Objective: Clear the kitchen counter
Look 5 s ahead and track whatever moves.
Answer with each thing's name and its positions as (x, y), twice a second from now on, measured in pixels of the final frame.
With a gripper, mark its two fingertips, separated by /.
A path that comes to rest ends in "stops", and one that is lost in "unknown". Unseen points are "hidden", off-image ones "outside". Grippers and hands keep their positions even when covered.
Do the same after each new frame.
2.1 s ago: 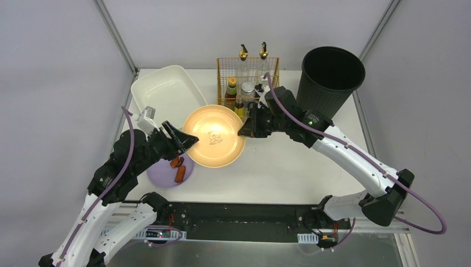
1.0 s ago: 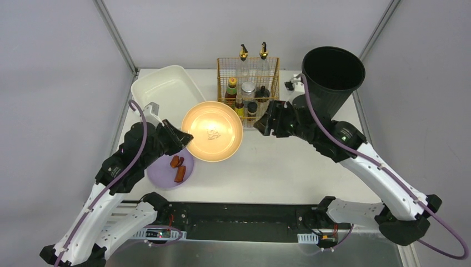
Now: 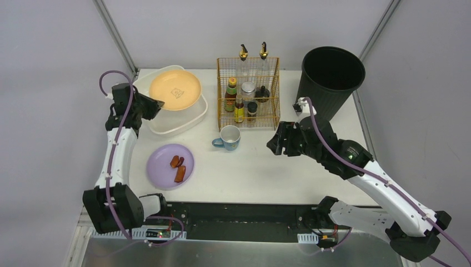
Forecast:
orange plate: (175, 89) (165, 84) (162, 85) (165, 91) (167, 91) (167, 92) stops
robot's left gripper: (162, 103)/(162, 102) (155, 96)/(155, 96) (154, 98)/(154, 97) (156, 102)/(157, 102) (157, 102)/(158, 95) (158, 102)/(160, 90) (156, 111)/(161, 97) (154, 109)/(160, 94) (151, 124)/(160, 109) (154, 139)/(164, 124) (156, 145)/(168, 131)
robot's right gripper: (268, 144)/(282, 143) (270, 149)/(283, 148) (268, 151)/(281, 150) (267, 152)/(280, 151) (267, 153)/(280, 152) (267, 153)/(281, 152) (268, 155)/(282, 154) (263, 159)/(277, 157) (247, 160)/(260, 159) (222, 172)/(235, 171) (199, 170)/(212, 171)

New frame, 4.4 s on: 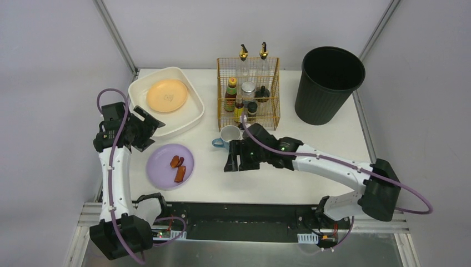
purple plate: (170, 166) (170, 166) (170, 166) (170, 166) (167, 167) (174, 169) (183, 170) (194, 169) (224, 150) (261, 121) (295, 82)
brown sausage: (180, 174) (180, 174) (180, 174) (180, 174) (177, 175) (185, 177) (194, 178) (206, 177) (236, 160) (270, 133) (300, 96)
brown chicken wing: (177, 162) (177, 162) (177, 162) (177, 162) (173, 162) (180, 164) (189, 165) (199, 163) (230, 145) (267, 117) (302, 81)
robot's left gripper: (153, 139)/(163, 123) (156, 144)/(167, 130) (162, 142)/(177, 131) (167, 141)/(183, 133) (166, 141)/(182, 132) (166, 140)/(182, 132) (164, 138)/(180, 129) (161, 137)/(178, 128) (167, 137)/(184, 130) (184, 139)/(200, 136) (194, 143)/(210, 144)
robot's right gripper: (225, 169)/(238, 168) (202, 170)/(215, 171) (192, 170)/(204, 172) (188, 166)/(194, 167) (189, 167)/(189, 167) (196, 169)/(196, 169) (205, 170)/(206, 170) (215, 167)/(215, 167) (249, 152)/(249, 152) (286, 125)/(286, 125) (317, 93)/(317, 94)

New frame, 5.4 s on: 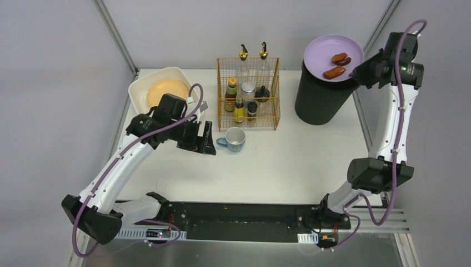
purple plate: (334, 58) (358, 60) (349, 59) (342, 58) (338, 43) (339, 40) (332, 33) (311, 39) (278, 70) (244, 99) (227, 111)
brown sausage: (334, 72) (356, 73) (343, 74) (332, 75) hidden hidden hidden hidden hidden hidden hidden
brown chicken wing: (341, 59) (365, 60) (343, 65) (325, 70) hidden hidden hidden hidden hidden hidden hidden
robot's left gripper: (200, 149)/(216, 152) (202, 150)/(218, 154) (202, 150)/(218, 154) (201, 151)/(217, 155) (201, 151)/(217, 156) (200, 152)/(216, 157) (199, 152)/(216, 157) (197, 149)/(216, 155) (196, 140)/(215, 143) (193, 130)/(212, 130) (190, 127)/(207, 124)
robot's right gripper: (353, 75)/(353, 75) (377, 75)/(377, 75) (378, 71)/(378, 71) (364, 61)/(365, 61) (356, 41)/(356, 41) (355, 38)/(355, 38) (350, 29)/(350, 29) (344, 40)/(345, 40) (305, 74)/(306, 74) (269, 100)/(270, 100) (254, 109)/(254, 109)

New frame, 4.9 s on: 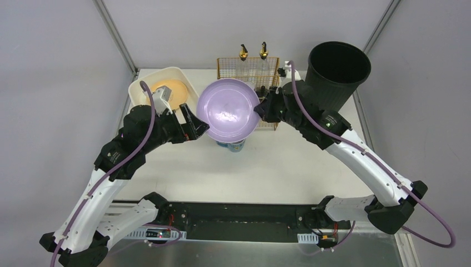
purple plate: (228, 111) (222, 116) (218, 117) (203, 110) (179, 97) (163, 92) (162, 94) (160, 91) (163, 93) stops
robot's left gripper: (190, 127)/(208, 125) (194, 125)/(201, 123) (196, 123)/(196, 123) (184, 119)/(185, 119) (162, 108)/(163, 108) (150, 106)/(150, 106) (150, 107)/(150, 107) (150, 102)/(150, 102) (155, 105)/(155, 104) (154, 106)/(158, 94) (155, 109)/(162, 97)
robot's right gripper: (256, 108)/(256, 108) (248, 114)/(248, 114) (246, 117)/(247, 117) (246, 117)/(257, 118) (254, 125)/(266, 125) (265, 130)/(276, 130) (271, 140)/(282, 140) (267, 146)/(278, 144) (266, 148)/(278, 148) (266, 149)/(277, 149) (264, 152)/(277, 151)

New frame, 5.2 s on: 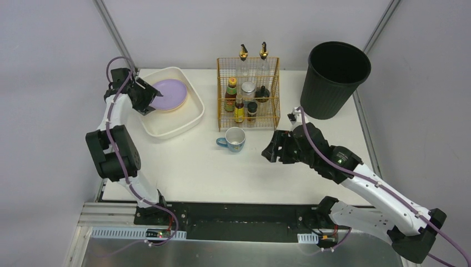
blue mug: (233, 139) (233, 139) (233, 139) (233, 139) (233, 139) (233, 139) (233, 139) (230, 137) (212, 124) (194, 111) (180, 101)
robot's left gripper: (154, 107)/(161, 95) (172, 111)/(182, 100) (196, 123)/(211, 118) (212, 126)/(227, 125) (222, 130)/(234, 132) (226, 134)/(234, 135) (227, 135)/(231, 136) (227, 136)/(228, 136) (221, 130)/(221, 130) (196, 113)/(197, 113) (169, 97)/(169, 97)
robot's right gripper: (263, 153)/(277, 153) (263, 154)/(277, 154) (264, 156)/(278, 156) (267, 159)/(281, 159) (268, 161)/(282, 161) (268, 161)/(282, 162) (267, 162)/(282, 162) (265, 162)/(280, 162) stops

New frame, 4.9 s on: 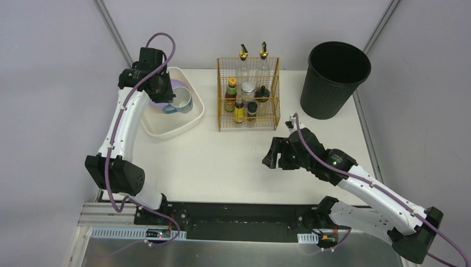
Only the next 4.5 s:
blue mug: (180, 100) (181, 102) (181, 105) (180, 110) (180, 111) (180, 111) (180, 111) (180, 111) hidden hidden
robot's left gripper: (171, 100)/(172, 100) (170, 102)/(171, 102) (173, 103)/(173, 103) (173, 108)/(173, 108) (171, 111)/(177, 110) (168, 109)/(179, 106) (162, 101)/(178, 97) (178, 112)/(199, 111) (194, 133)/(214, 135) (200, 138)/(219, 141)
robot's right gripper: (263, 161)/(278, 161) (265, 163)/(279, 163) (266, 166)/(281, 166) (267, 167)/(281, 167) (266, 167)/(281, 168) (266, 167)/(281, 168) (264, 166)/(283, 167) (262, 157)/(282, 158) (269, 142)/(292, 145) (279, 132)/(304, 136)

